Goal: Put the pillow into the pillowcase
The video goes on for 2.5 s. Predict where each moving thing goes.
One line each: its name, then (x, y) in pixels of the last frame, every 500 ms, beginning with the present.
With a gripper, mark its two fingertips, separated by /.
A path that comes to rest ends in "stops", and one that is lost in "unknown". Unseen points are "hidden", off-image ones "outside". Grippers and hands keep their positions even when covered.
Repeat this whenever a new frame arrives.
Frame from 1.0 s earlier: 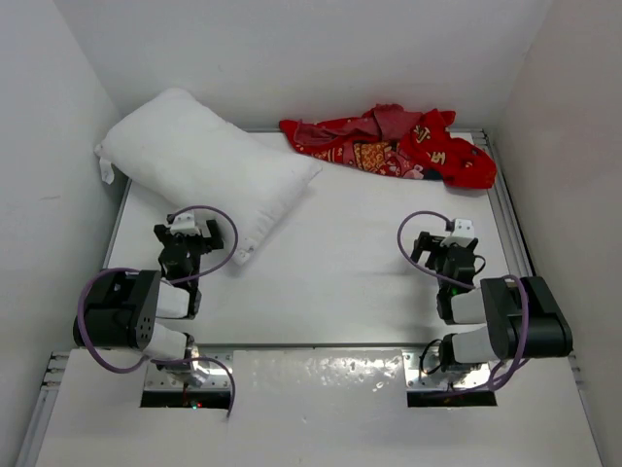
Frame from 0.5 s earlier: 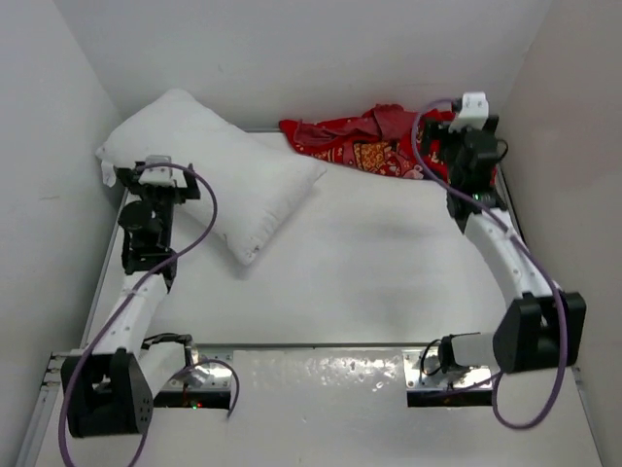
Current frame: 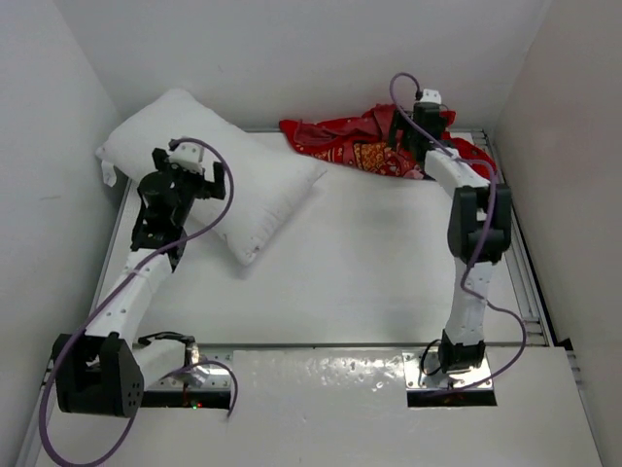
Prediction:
red patterned pillowcase: (397, 147) (391, 147) (393, 248) (397, 253) (397, 252) (397, 247)
robot's left gripper: (184, 157)/(223, 167) (197, 163)/(231, 174) (241, 176)/(245, 178) (299, 217)/(304, 226) (306, 207)/(319, 234) (297, 198)/(315, 228)
robot's right gripper: (393, 137)/(422, 141) (395, 171)/(396, 171) (386, 231)/(413, 219) (429, 221)/(452, 230) (371, 228)/(400, 226) (398, 159)/(400, 158)

